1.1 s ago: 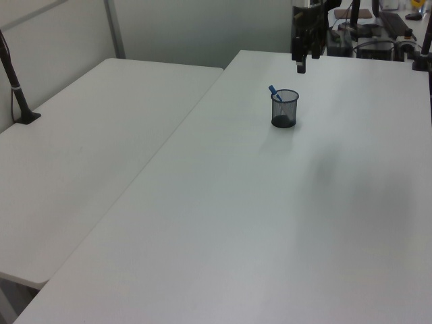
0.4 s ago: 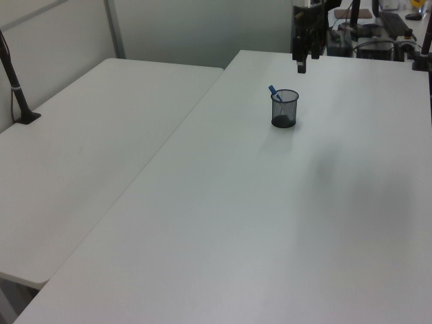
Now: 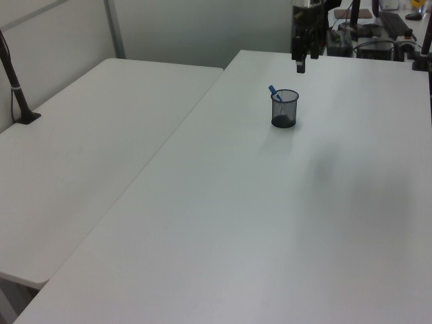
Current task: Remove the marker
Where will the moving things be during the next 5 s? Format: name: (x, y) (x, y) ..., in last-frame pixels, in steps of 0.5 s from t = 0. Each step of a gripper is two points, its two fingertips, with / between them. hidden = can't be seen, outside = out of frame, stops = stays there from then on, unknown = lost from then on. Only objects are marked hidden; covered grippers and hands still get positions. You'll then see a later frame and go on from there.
blue and white marker: (282, 104) (282, 104) (282, 104) (282, 104) (282, 104) (282, 104) (282, 104) (282, 104) (281, 95) (278, 66) (311, 71)
gripper: (314, 59)/(301, 72) (302, 57)/(290, 69) (289, 68)/(278, 78) (279, 77)/(271, 85) (273, 82)/(267, 88) (273, 82)/(267, 88) (272, 84)/(265, 91) (271, 87)/(266, 92) (269, 85)/(267, 88) (267, 47)/(264, 49) (295, 56)/(294, 58)

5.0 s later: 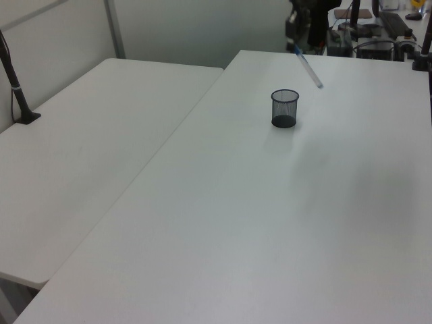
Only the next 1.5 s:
blue and white marker: (308, 67) (336, 117) (337, 124) (329, 141)
gripper: (293, 51)/(291, 53) (313, 107)/(312, 110) (316, 118)/(316, 121) (308, 122)/(308, 130)

